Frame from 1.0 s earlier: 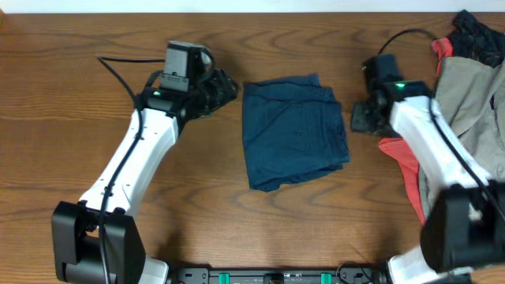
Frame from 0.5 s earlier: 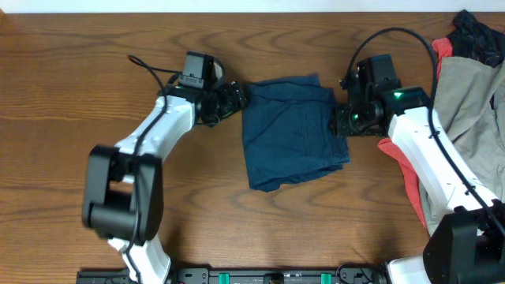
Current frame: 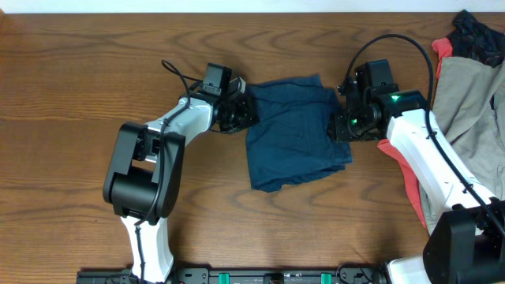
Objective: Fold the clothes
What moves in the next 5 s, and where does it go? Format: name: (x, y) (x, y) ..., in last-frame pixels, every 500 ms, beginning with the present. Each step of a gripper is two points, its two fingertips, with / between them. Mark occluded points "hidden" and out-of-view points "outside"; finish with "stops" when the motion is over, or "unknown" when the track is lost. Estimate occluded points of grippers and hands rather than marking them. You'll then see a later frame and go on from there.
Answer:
folded navy shorts: (296, 132) (228, 119) (159, 105) (105, 95) stops
robot's left gripper: (256, 120)/(257, 119) (131, 86)/(132, 84) (81, 139)/(92, 107) (157, 117)/(186, 101) (179, 165)/(216, 159) (171, 141)/(213, 141) (161, 152)/(205, 154) stops
robot's right gripper: (329, 132)/(346, 132) (331, 132)/(348, 132) (330, 132)/(349, 131) (330, 124)/(360, 126) (353, 139)/(389, 148) (370, 128)/(411, 135) (382, 157)/(427, 162) (380, 170)/(424, 175) (381, 176)/(426, 178) (378, 160)/(423, 159) (368, 161)/(412, 155)

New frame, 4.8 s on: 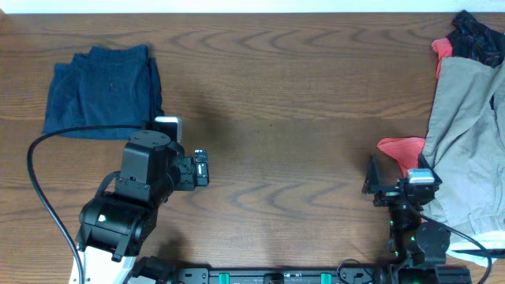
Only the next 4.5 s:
robot's left gripper: (163, 152)/(206, 154) (163, 152)/(206, 154) (163, 152)/(206, 154) (162, 152)/(205, 154) (150, 155)/(192, 154) (138, 160)/(178, 157) (130, 163)/(169, 156) stops

